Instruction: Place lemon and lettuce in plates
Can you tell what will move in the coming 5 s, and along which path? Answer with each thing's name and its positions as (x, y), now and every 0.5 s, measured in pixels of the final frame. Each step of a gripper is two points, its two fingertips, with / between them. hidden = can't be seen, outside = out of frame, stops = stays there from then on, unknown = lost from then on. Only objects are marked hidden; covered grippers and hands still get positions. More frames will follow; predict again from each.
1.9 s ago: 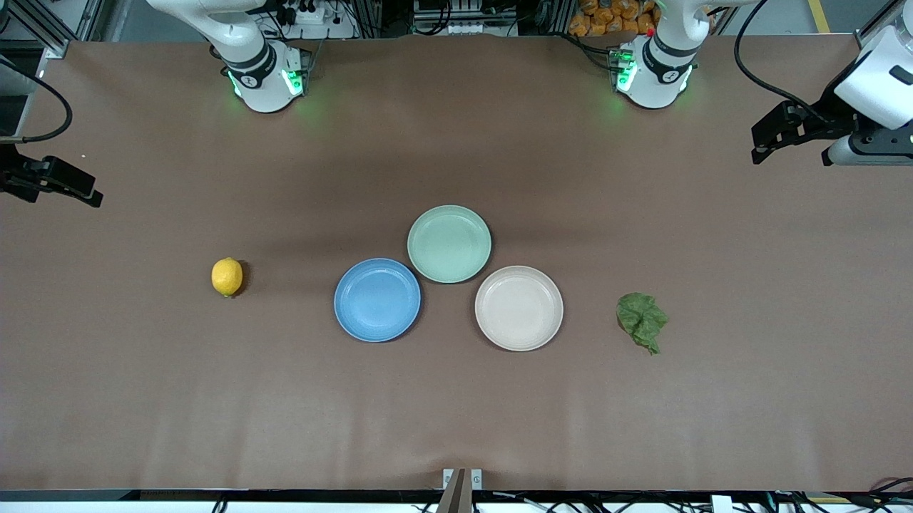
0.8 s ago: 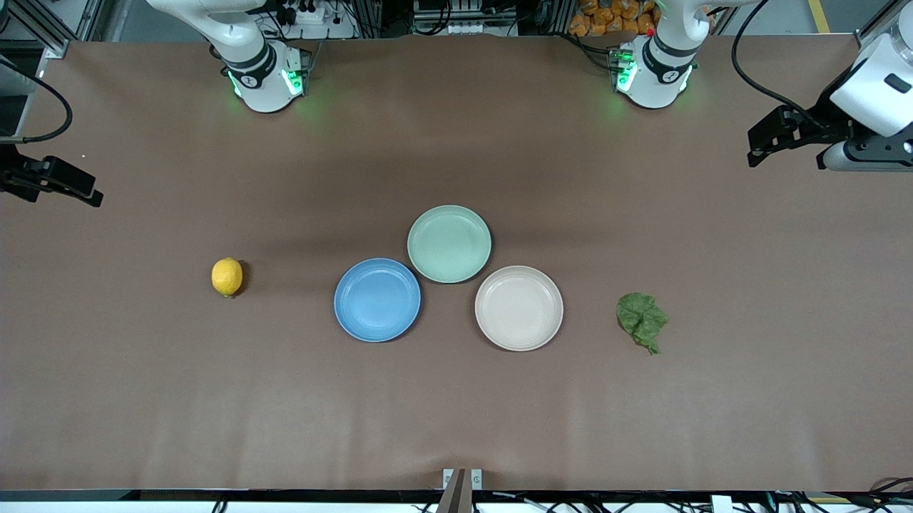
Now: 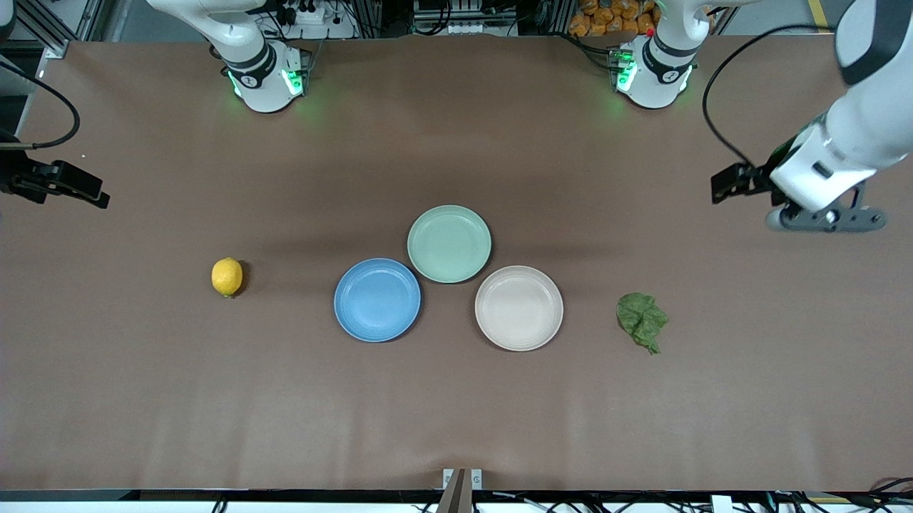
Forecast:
robot's left gripper: (716, 199)/(770, 200) (704, 242)/(753, 242) (684, 286)/(729, 283) (655, 311)/(697, 306) (635, 321)/(675, 318) (630, 327)/(669, 325) (626, 326)/(664, 324) (624, 326)/(650, 323) (633, 327)/(640, 327) (645, 337)/(646, 337) (641, 341)/(643, 341)
robot's right gripper: (48, 198)/(105, 202) (77, 219)/(130, 223) (118, 245)/(165, 248) (155, 257)/(198, 260) (186, 268)/(225, 270) (200, 270)/(238, 272) (206, 276)/(243, 277) (208, 280)/(244, 280) (211, 282)/(246, 282) stops

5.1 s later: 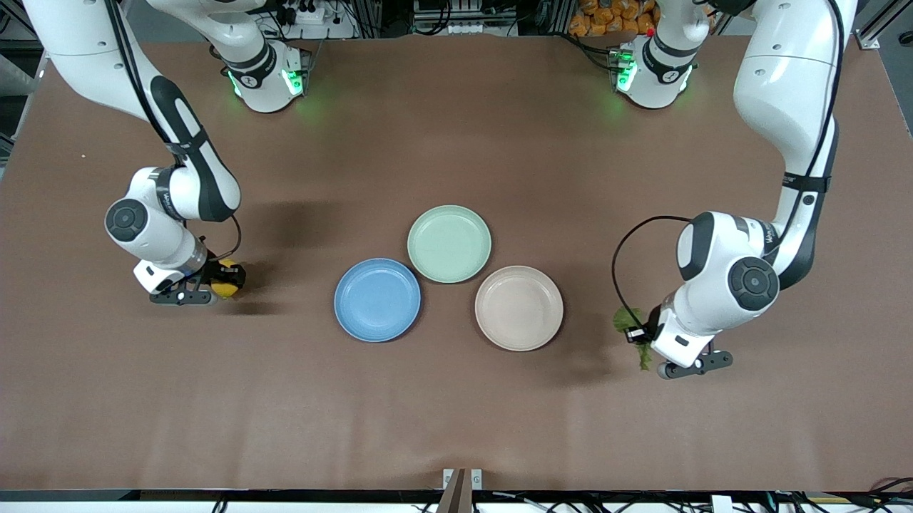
yellow lemon: (225, 278) (229, 285) (263, 291) (305, 298) (347, 304) (369, 305) stops
green lettuce leaf: (638, 333) (584, 317) (551, 301) (526, 298) (515, 305) stops
robot's left gripper: (635, 340)/(636, 339) (581, 323)/(583, 322) (549, 308)/(550, 307) (533, 297)/(551, 289) (551, 305)/(588, 288) (615, 320)/(651, 299) (637, 311)/(669, 287) (634, 286)/(664, 264) (640, 266)/(670, 245) (658, 257)/(697, 248) (688, 233)/(735, 228)
robot's right gripper: (216, 284)/(239, 284) (220, 291)/(244, 291) (252, 300)/(276, 299) (294, 306)/(318, 307) (340, 312)/(363, 312) (360, 310)/(384, 309) (359, 310)/(384, 309) (351, 314)/(388, 312) (331, 307)/(370, 307) (285, 298)/(328, 296) (236, 293)/(281, 291)

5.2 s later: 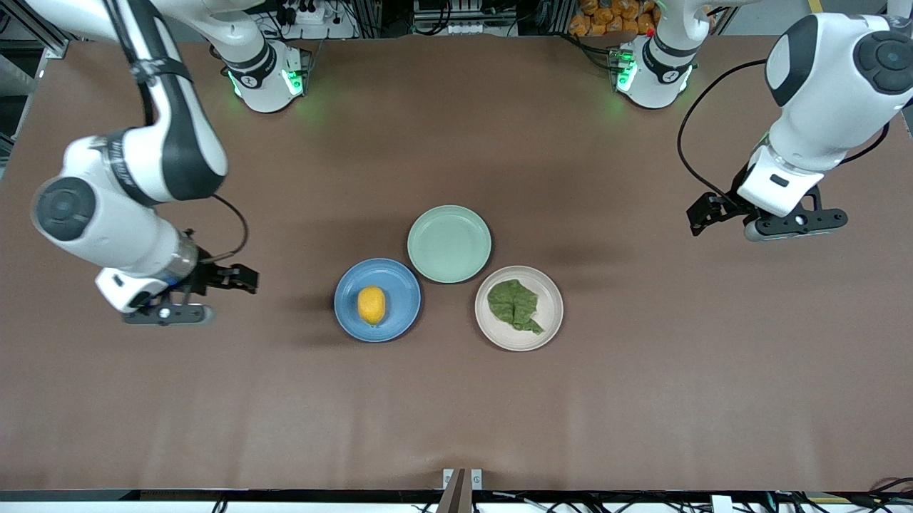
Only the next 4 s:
robot's left gripper: (695, 232)/(743, 227) (702, 223)/(753, 219) (746, 209)/(802, 207) (748, 192)/(809, 194) (754, 180)/(816, 183) stops
robot's right gripper: (208, 290)/(254, 289) (158, 275)/(205, 276) (115, 240)/(165, 242) (94, 212)/(147, 214) (52, 195)/(107, 199) (29, 181)/(87, 186) (24, 186)/(83, 190) stops

